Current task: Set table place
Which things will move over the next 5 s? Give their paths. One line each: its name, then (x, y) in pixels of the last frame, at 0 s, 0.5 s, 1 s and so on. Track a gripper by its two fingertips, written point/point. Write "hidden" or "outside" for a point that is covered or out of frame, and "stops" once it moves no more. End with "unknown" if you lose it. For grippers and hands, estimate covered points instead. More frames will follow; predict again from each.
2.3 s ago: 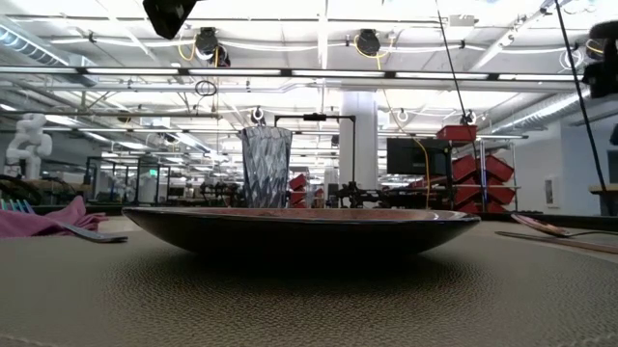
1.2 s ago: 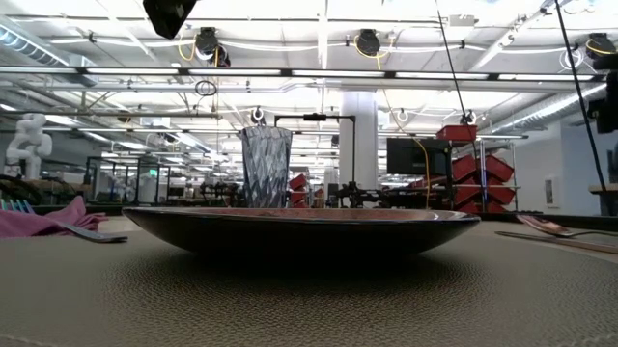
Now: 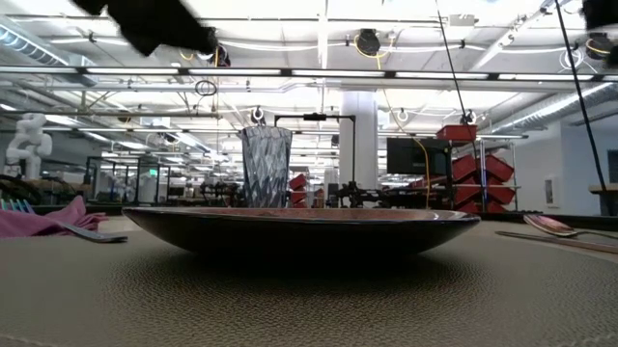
iridescent metal fork: (64, 224) (64, 224) (64, 224) (69, 224) (94, 224) (92, 224) (91, 224) stops
robot's left gripper: (220, 36)/(215, 20) (68, 148)/(59, 142) outside outside outside outside outside (16, 161)/(1, 161) (97, 172)/(81, 175) (99, 203)/(79, 207) (98, 226)/(75, 231)
robot's right gripper: outside (459, 83)/(459, 83) (274, 78)/(278, 88) (238, 151)/(246, 160) (216, 124)/(225, 135) (209, 115)/(219, 128) (209, 113)/(218, 126) (220, 118)/(227, 131) (221, 104)/(228, 122) (274, 102)/(274, 118) (343, 42)/(329, 76)

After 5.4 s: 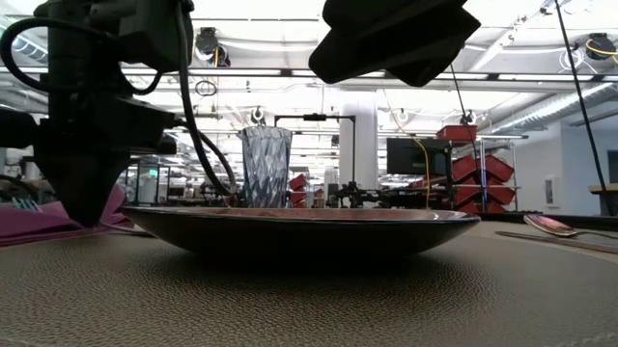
iridescent metal fork: (85, 221) (84, 201) (82, 181) (97, 179) (99, 195) (102, 210) (104, 223) (105, 223) (102, 224) (91, 224) (91, 224)
robot's left gripper: (91, 233)/(89, 233) (95, 216)/(95, 216) (77, 187)/(77, 187) (101, 182)/(101, 182) (96, 183)/(94, 183) (107, 183)/(96, 186) (120, 218)/(108, 220) (120, 231)/(108, 233) (114, 231)/(114, 231) (94, 190)/(93, 190) (93, 133)/(93, 133)
robot's right gripper: (334, 32)/(322, 68) (334, 31)/(323, 68) (338, 20)/(325, 59) outside/(296, 19) outside outside outside outside outside outside outside/(252, 22)

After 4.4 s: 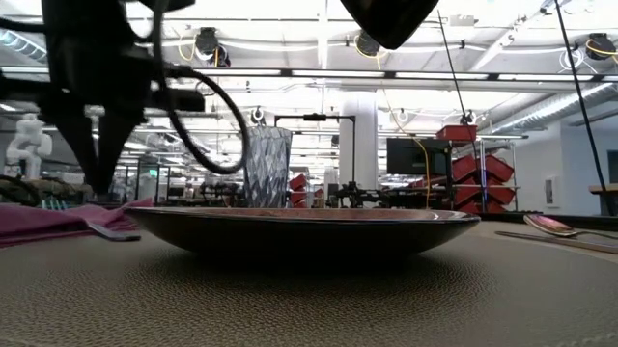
iridescent metal fork: (91, 224) (91, 224) (91, 224) (91, 224) (94, 224) (110, 224) (122, 223) (128, 223) stops
dark reddish plate: (301, 232) (301, 232) (301, 232) (301, 232) (305, 232) (325, 232) (340, 233) (349, 233) stops
round leather placemat: (307, 287) (307, 287) (307, 287) (307, 287) (309, 287) (317, 287) (323, 287) stops
robot's left gripper: (104, 197)/(104, 197) (86, 162)/(86, 162) outside outside outside outside outside outside outside outside outside
robot's right gripper: outside outside/(265, 4) (206, 83)/(218, 100) (122, 174)/(140, 185) (103, 234)/(122, 233) (144, 252)/(159, 246) (155, 245)/(164, 241) (130, 213)/(147, 209) (128, 211)/(145, 208) (125, 236)/(141, 233) (134, 245)/(135, 245)

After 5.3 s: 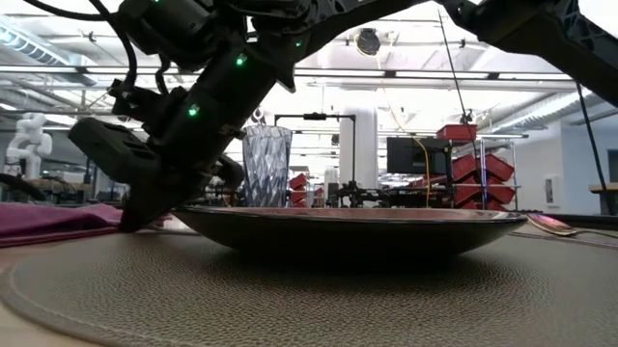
iridescent metal fork: (130, 220) (138, 182) (146, 132) (179, 45) hidden hidden hidden (183, 8) (179, 6) (171, 3) (167, 14)
robot's right gripper: (134, 231)/(134, 231) (142, 204)/(142, 204) (144, 163)/(144, 163) (166, 53)/(166, 53) outside outside outside outside (182, 2)/(182, 2) outside outside

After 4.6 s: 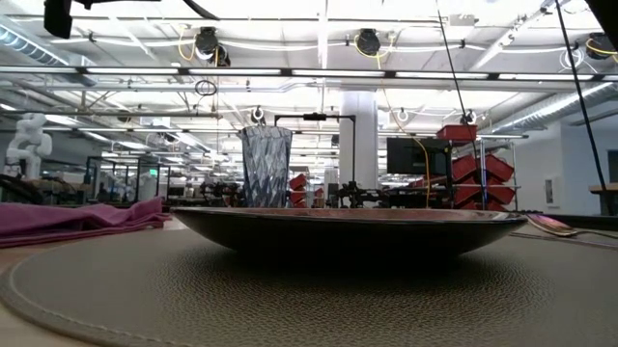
iridescent metal fork: (169, 3) (167, 17) (164, 32) (155, 44) (117, 47) (56, 59) (36, 84) (51, 115) (63, 145) (71, 173) (75, 194)
robot's left gripper: outside (167, 1)/outside outside outside outside (124, 9)/(124, 9) (104, 83)/(104, 83) (107, 125)/(107, 125) (108, 161)/(108, 161) (107, 195)/(107, 195) (109, 219)/(109, 219)
robot's right gripper: outside outside outside outside (171, 3)/(177, 4) (190, 12)/(196, 13) outside outside outside stops

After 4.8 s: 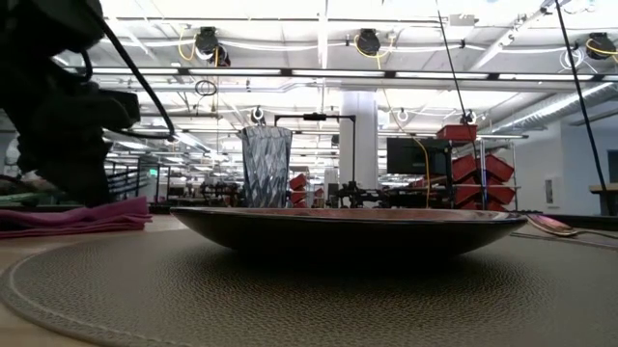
iridescent metal fork: (75, 190) (75, 200) (77, 209) (77, 209) (61, 210) (77, 211) (81, 211) stops
robot's left gripper: (109, 214)/(109, 214) (107, 220)/(108, 220) (101, 214)/(106, 215) (80, 212)/(83, 213) outside (45, 224)/(49, 220) (50, 226)/(52, 226) (58, 200)/(58, 200) (54, 200)/(55, 200) (53, 212)/(53, 213) (42, 229)/(41, 229)

